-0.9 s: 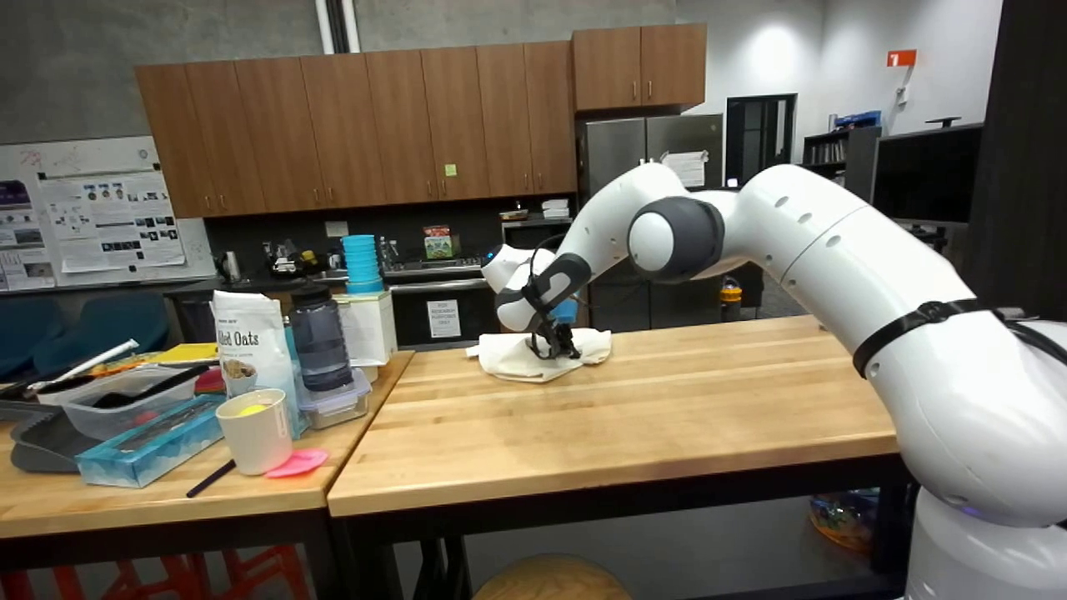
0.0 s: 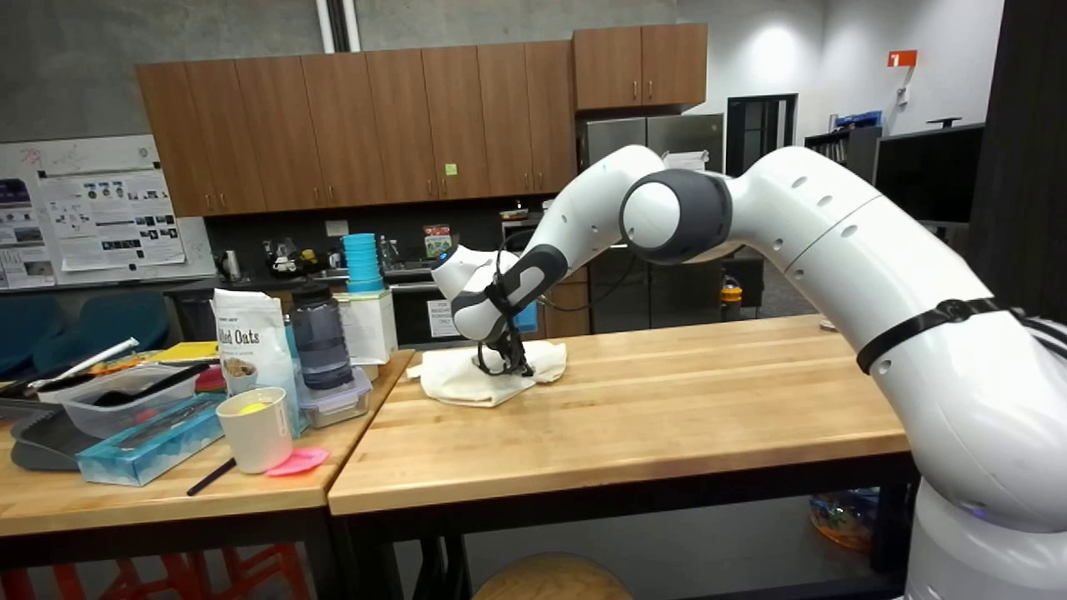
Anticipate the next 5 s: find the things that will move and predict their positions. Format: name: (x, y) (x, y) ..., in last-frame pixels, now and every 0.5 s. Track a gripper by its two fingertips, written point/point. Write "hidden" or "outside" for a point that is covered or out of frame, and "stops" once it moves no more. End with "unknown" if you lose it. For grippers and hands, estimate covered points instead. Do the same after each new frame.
white cloth towel: (487, 372) (495, 373) (507, 369) (514, 379) (518, 400) (531, 402) (544, 405) (566, 410) (633, 426) (719, 430) (781, 429)
gripper: (530, 376)/(530, 376) (537, 378)/(537, 378) (557, 368)/(557, 368) (546, 383)/(546, 383) (558, 408)/(558, 409) (595, 410)/(595, 411) (608, 403)/(608, 403) (600, 419)/(600, 420) (675, 441)/(675, 442) (795, 474)/(795, 475) (839, 434)/(839, 434)

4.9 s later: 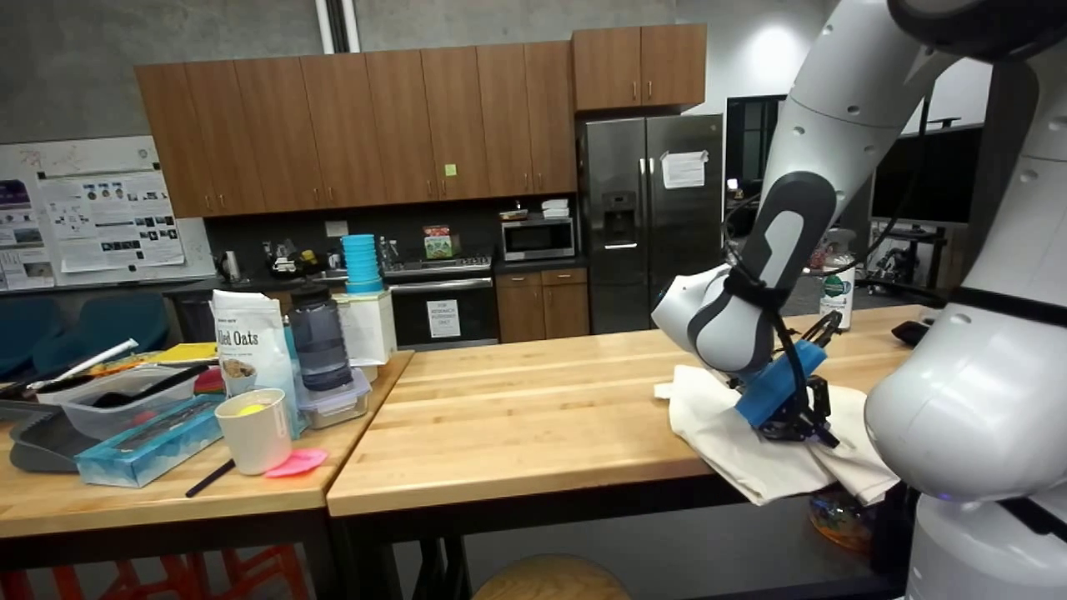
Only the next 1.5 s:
white cloth towel: (779, 432) (786, 421) (772, 413) (672, 386)
gripper: (834, 443)/(833, 444) (840, 427)/(840, 427) (820, 414)/(819, 414) (698, 371)/(697, 371)

